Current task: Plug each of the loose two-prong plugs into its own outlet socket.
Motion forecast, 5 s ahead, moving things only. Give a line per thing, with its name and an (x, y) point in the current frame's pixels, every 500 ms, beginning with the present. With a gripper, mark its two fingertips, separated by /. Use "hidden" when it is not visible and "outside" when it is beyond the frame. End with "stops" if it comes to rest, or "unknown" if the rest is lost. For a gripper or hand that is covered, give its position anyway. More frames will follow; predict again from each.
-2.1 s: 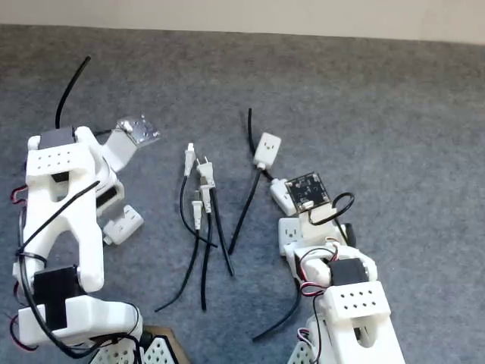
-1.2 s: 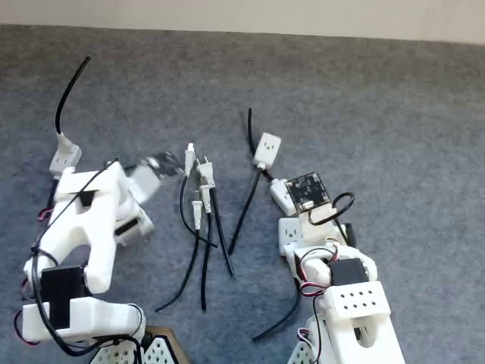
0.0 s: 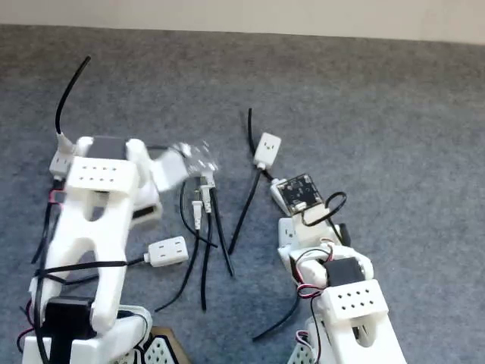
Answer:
white two-prong plug with black cord: (189, 159) hidden hidden (189, 159) hidden hidden (233, 133) (233, 139) hidden hidden hidden
white two-prong plug with black cord: (206, 196) hidden hidden hidden hidden hidden (245, 162) (244, 163) hidden hidden hidden
left gripper: (149, 237)/(142, 206) (103, 229)/(90, 209) (58, 221)/(38, 212) (31, 217)/(7, 215) (37, 221)/(13, 219) (39, 222)/(15, 220) stops
right gripper: (293, 237)/(308, 231) (253, 225)/(271, 216) (213, 213)/(234, 201) (187, 211)/(212, 197) (192, 212)/(211, 200) (198, 206)/(211, 198) (235, 167)/(247, 162) (243, 162)/(256, 157) (232, 165)/(247, 158) (219, 171)/(236, 160) (214, 173)/(241, 157)

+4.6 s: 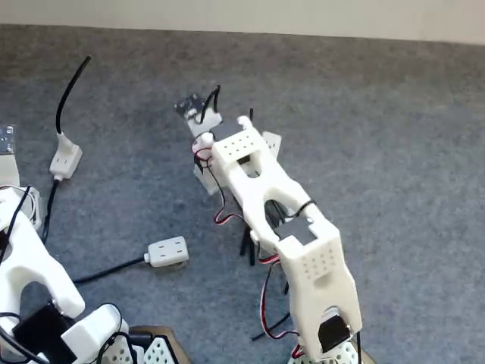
left gripper: (38, 226)/(15, 224) (39, 225)/(15, 224) (46, 220)/(15, 225) (48, 218)/(15, 225) (48, 218)/(15, 225) (48, 218)/(15, 225) (43, 221)/(13, 226) (40, 223)/(11, 227) (40, 223)/(11, 227) (42, 223)/(12, 227) (51, 221)/(18, 224)
right gripper: (217, 179)/(236, 167) (213, 171)/(242, 155) (212, 168)/(243, 151) (206, 172)/(232, 157) (199, 176)/(222, 161) (192, 182)/(212, 168) (211, 177)/(229, 166) (220, 174)/(236, 164) (216, 173)/(229, 165) (220, 169)/(230, 163) (225, 165)/(235, 159)

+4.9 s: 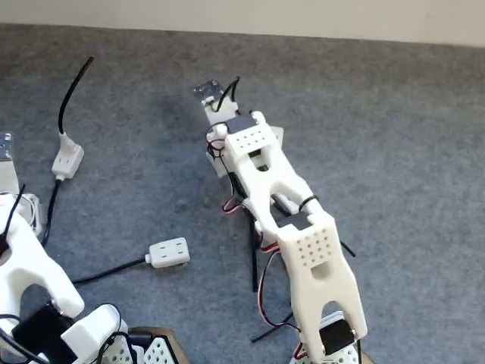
white two-prong plug with black cord: hidden hidden hidden hidden (202, 247) (197, 248) (197, 243) (202, 236) (199, 228) hidden hidden
left gripper: (45, 223)/(14, 227) (71, 211)/(38, 211) (98, 203)/(65, 200) (135, 211)/(107, 211) (172, 219)/(149, 223) (187, 230)/(168, 233) (188, 230)/(170, 235) (184, 225)/(164, 229) (136, 203)/(104, 199) (52, 199)/(27, 184) outside
right gripper: (227, 165)/(237, 159) (214, 165)/(224, 159) (203, 172)/(213, 165) (202, 206)/(211, 198) (202, 240)/(209, 230) (198, 255)/(205, 245) (198, 250)/(206, 240) (202, 243)/(210, 233) (199, 235)/(206, 225) (193, 238)/(197, 227) (188, 245)/(189, 233)

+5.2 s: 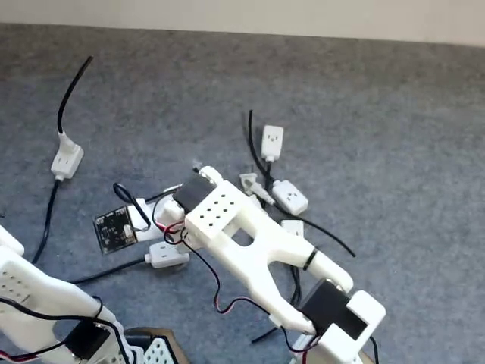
white outlet socket with black cord: (168, 254) (169, 255) (166, 253) (161, 249) (161, 249) (161, 249) (161, 249) (161, 249) (159, 240) (135, 208) (104, 163)
white two-prong plug with black cord: hidden hidden hidden (175, 246) (175, 245) (175, 245) (175, 245) (175, 245) (173, 236) (147, 201) (111, 151)
left gripper: outside outside outside (27, 197)/(5, 179) (87, 186)/(64, 176) (123, 250)/(111, 221) (142, 258)/(138, 231) (158, 264)/(158, 240) (155, 254)/(153, 231) (135, 220)/(126, 201) (110, 171)/(92, 159)
right gripper: (186, 247)/(187, 235) (184, 250)/(184, 238) (179, 251)/(180, 238) (172, 245)/(175, 229) (186, 186)/(198, 165) (262, 168)/(285, 158) (282, 232)/(303, 223) (276, 237)/(297, 224) (276, 237)/(294, 225) (278, 236)/(292, 227) (294, 237)/(303, 231)

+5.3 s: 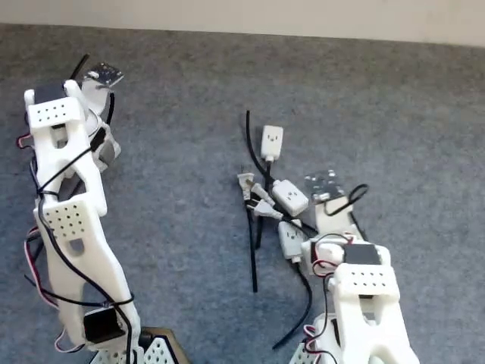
white outlet socket with black cord: (106, 155) (111, 158) (119, 164) stops
white outlet socket with black cord: (291, 240) (293, 240) (293, 240) (293, 240) (293, 240) (293, 240) (293, 240) (293, 240) (292, 240) (290, 240) (273, 241)
white two-prong plug with black cord: (111, 143) hidden (142, 158) stops
left gripper: (112, 161)/(94, 152) (127, 155)/(92, 149) (228, 150)/(195, 137) (259, 174)/(236, 154) (268, 191)/(253, 167) (270, 165)/(249, 153) (270, 185)/(251, 168) (290, 224)/(276, 199) (308, 238)/(289, 215) (302, 252)/(279, 232) (280, 250)/(263, 233)
right gripper: (312, 240)/(321, 235) (333, 240)/(344, 238) (352, 237)/(369, 239) (356, 239)/(374, 242) (355, 241)/(373, 244) (349, 242)/(367, 244) (346, 242)/(364, 243) (360, 246)/(378, 250) (390, 254)/(406, 262) (389, 254)/(406, 261) (383, 251)/(400, 258)

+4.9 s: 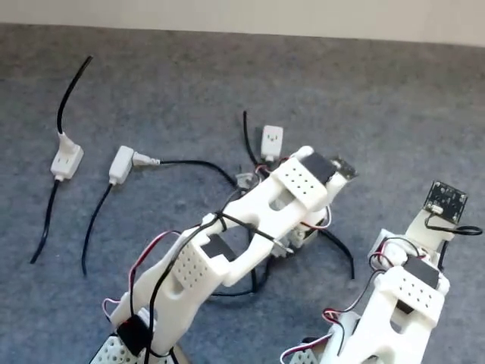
white outlet socket with black cord: (283, 240) (231, 245) (178, 250) (164, 255) (178, 243) (178, 244) (179, 247) (179, 250) (179, 250) (178, 237) (178, 215)
left gripper: (293, 249)/(274, 232) (229, 257)/(219, 236) (165, 265)/(163, 241) (149, 268)/(151, 244) (169, 246)/(167, 228) (167, 242)/(164, 224) (170, 252)/(168, 231) (172, 262)/(171, 239) (175, 268)/(174, 242) (174, 250)/(172, 226) (159, 214)/(158, 199)
right gripper: (386, 252)/(403, 259) (371, 250)/(389, 255) (356, 248)/(374, 250) (331, 249)/(349, 248) (314, 250)/(332, 247) stops

